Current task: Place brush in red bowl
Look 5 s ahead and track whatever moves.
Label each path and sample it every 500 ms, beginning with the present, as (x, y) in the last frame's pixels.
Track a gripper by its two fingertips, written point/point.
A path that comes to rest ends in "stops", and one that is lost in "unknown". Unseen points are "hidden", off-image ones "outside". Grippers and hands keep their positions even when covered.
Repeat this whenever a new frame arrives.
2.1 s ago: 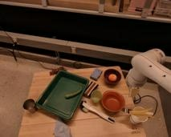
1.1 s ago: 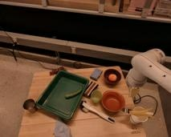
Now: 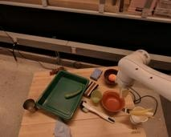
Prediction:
robot's right gripper: (123, 98)/(117, 82) (120, 102)/(113, 86) (114, 108)/(107, 92) (114, 111)/(106, 95) (113, 116)/(106, 100) (112, 116)/(105, 100) (112, 116)/(104, 100) (112, 116)/(104, 100) (112, 116)/(104, 100) (111, 117)/(103, 101) (111, 117)/(103, 102)

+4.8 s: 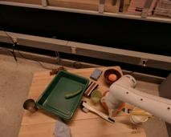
red bowl: (113, 101) (113, 101) (113, 101) (113, 101) (113, 101) (114, 101) (114, 100) (114, 99) (115, 99) (116, 99) (117, 99)
robot's right gripper: (111, 117)/(103, 101) (111, 118)/(102, 102) (111, 118)/(103, 103) (111, 119)/(102, 104) (110, 120)/(102, 105) (110, 120)/(102, 105) (110, 120)/(102, 105) (110, 120)/(101, 106) (111, 121)/(99, 104) (106, 120)/(95, 104) (108, 120)/(97, 104)

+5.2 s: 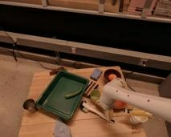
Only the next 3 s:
white dish brush: (97, 112) (97, 112) (97, 111) (98, 110) (98, 109) (98, 107) (99, 107)
robot's right gripper: (108, 121)/(97, 105) (107, 122)/(96, 106) (104, 120)/(97, 108) (101, 115)/(100, 112) (103, 114)/(103, 113) (105, 108)/(104, 107) (111, 103)/(111, 102)

